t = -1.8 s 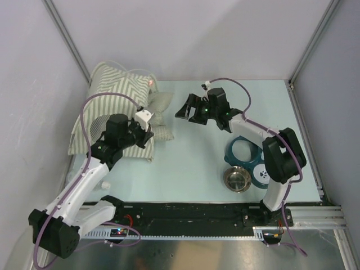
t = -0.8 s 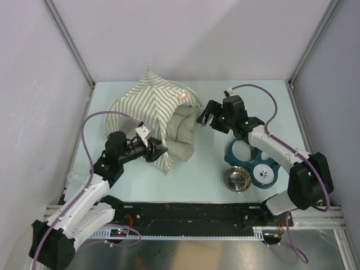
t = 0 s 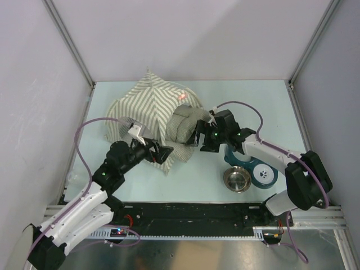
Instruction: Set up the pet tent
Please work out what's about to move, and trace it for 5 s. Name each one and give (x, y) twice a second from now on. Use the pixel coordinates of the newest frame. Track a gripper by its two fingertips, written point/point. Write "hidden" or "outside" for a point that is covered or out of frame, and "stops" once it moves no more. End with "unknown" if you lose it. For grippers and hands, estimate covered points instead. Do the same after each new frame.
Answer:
grey checked cushion: (181, 131) (180, 129) (173, 125) (168, 124) (169, 126) (171, 127) (173, 127) (168, 126) stops
robot's left gripper: (158, 141)/(172, 147) (164, 138)/(164, 138) (162, 141)/(162, 141) (162, 145)/(162, 145) (161, 146)/(161, 146) (160, 144)/(160, 144) (161, 144)/(161, 144) (163, 144)/(163, 144) stops
robot's right gripper: (186, 144)/(200, 149) (180, 148)/(184, 151) (167, 136)/(167, 136) (157, 130)/(157, 130) (159, 150)/(165, 152) (179, 132)/(192, 137) (184, 123)/(190, 125) (167, 113)/(167, 113) (174, 119)/(175, 119) (174, 122)/(187, 125) (172, 132)/(187, 134)

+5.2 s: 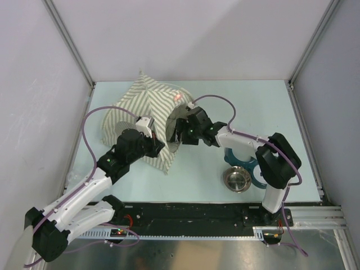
grey checked cushion: (169, 127) (169, 127) (168, 126) (168, 126) (167, 128) (163, 131) stops
robot's left gripper: (164, 144)/(164, 144) (164, 144)/(164, 144) (164, 144)/(164, 144) (163, 145)/(163, 145) (160, 145)/(160, 145) (154, 148)/(154, 148) (154, 146)/(154, 146) (153, 145)/(153, 145) (150, 144)/(150, 144) (147, 143)/(148, 143) (146, 142)/(148, 143)
robot's right gripper: (171, 141)/(182, 143) (167, 149)/(173, 149) (158, 150)/(158, 150) (163, 143)/(172, 145) (167, 131)/(179, 132) (153, 125)/(164, 122) (157, 119)/(157, 119) (170, 126)/(170, 126) (172, 130)/(172, 130) (164, 131)/(173, 127) (185, 131)/(188, 130)

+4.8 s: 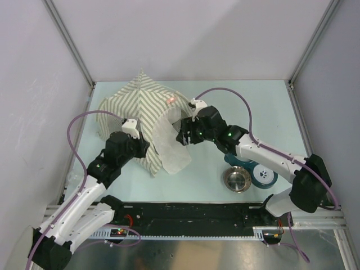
robot's left gripper: (147, 143)/(148, 143) (146, 143)/(148, 143) (146, 142)/(148, 143) (146, 142)/(147, 142) (137, 140)/(140, 140) (133, 140)/(135, 140) (132, 139)/(135, 139) stops
robot's right gripper: (177, 138)/(188, 135) (175, 124)/(182, 123) (171, 114)/(180, 112) (181, 111)/(181, 111) (181, 112)/(181, 112) (170, 119)/(170, 119) (175, 121)/(181, 127) (187, 146)/(197, 142) (175, 141)/(186, 134) (177, 128)/(177, 128) (180, 122)/(180, 122)

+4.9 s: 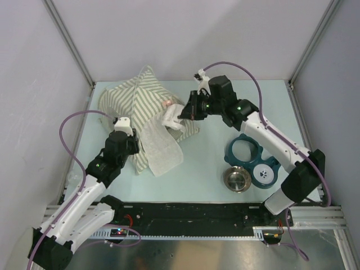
striped fabric pet tent: (144, 118) (145, 118) (146, 118) (146, 117) (146, 113) (141, 107) (138, 105) stops
teal pet feeder stand: (252, 161) (252, 161) (252, 161) (252, 161) (252, 161) (252, 161) (252, 161) (252, 161) (252, 161) (249, 151) (233, 136)
robot's left gripper: (130, 139)/(137, 139) (122, 138)/(140, 137) (120, 137)/(140, 136) (119, 136)/(139, 136) (112, 131)/(133, 129) (104, 131)/(126, 129) (105, 134)/(126, 131) (112, 133)/(133, 131) stops
robot's right gripper: (179, 117)/(179, 117) (193, 137)/(211, 138) (187, 106)/(196, 102) (177, 109)/(187, 102) (182, 107)/(182, 107) (166, 108)/(166, 108) (152, 111)/(168, 102) (213, 102)/(231, 104) (231, 145)/(241, 148) (224, 141)/(226, 142) (206, 134)/(207, 134)

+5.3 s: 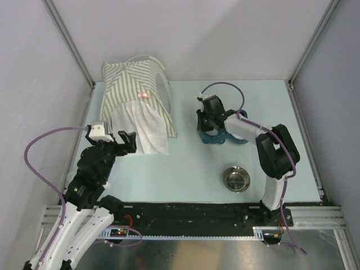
steel bowl: (236, 179) (236, 179) (236, 179) (236, 179) (232, 169) (221, 148) (211, 126) (210, 123) stops
robot's left gripper: (113, 133)/(134, 132) (113, 133)/(134, 132) (112, 134)/(133, 132) (114, 137)/(134, 135) (115, 139)/(135, 136) (113, 140)/(133, 137) (113, 142)/(133, 139) (112, 142)/(131, 139) (110, 142)/(130, 139) (110, 142)/(130, 139) (109, 148)/(129, 142)
robot's right gripper: (199, 129)/(200, 129) (190, 127)/(202, 126) (195, 122)/(213, 122) (210, 164)/(230, 161) (222, 183)/(227, 181) (215, 167)/(215, 167) (207, 129)/(207, 129) (203, 120)/(203, 120) (203, 121)/(203, 121) (201, 125)/(208, 123) (195, 121)/(208, 119)

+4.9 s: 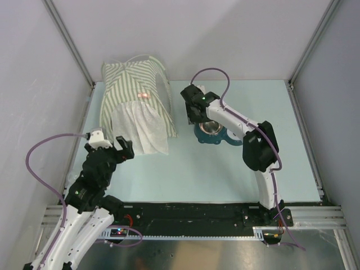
clear bottle with white cap: (86, 181) (86, 181) (86, 181) (86, 180) (88, 174) (90, 168) (89, 168) (93, 159) (101, 142) (124, 121) (147, 120)
robot's left gripper: (110, 145)/(130, 141) (96, 167)/(112, 153) (82, 190)/(87, 170) (86, 192)/(89, 174) (86, 186)/(90, 170) (88, 180)/(94, 162) (93, 180)/(98, 166) (92, 164)/(99, 152) (102, 146)/(114, 139) (126, 119)/(138, 125) (153, 120)/(160, 131)
robot's right gripper: (196, 122)/(207, 120) (203, 120)/(215, 120) (208, 121)/(220, 122) (209, 120)/(220, 121) (209, 118)/(220, 119) (209, 118)/(221, 119) (212, 118)/(224, 119) (208, 119)/(219, 120) (189, 117)/(197, 117) (175, 108)/(183, 108) (159, 106)/(169, 93)

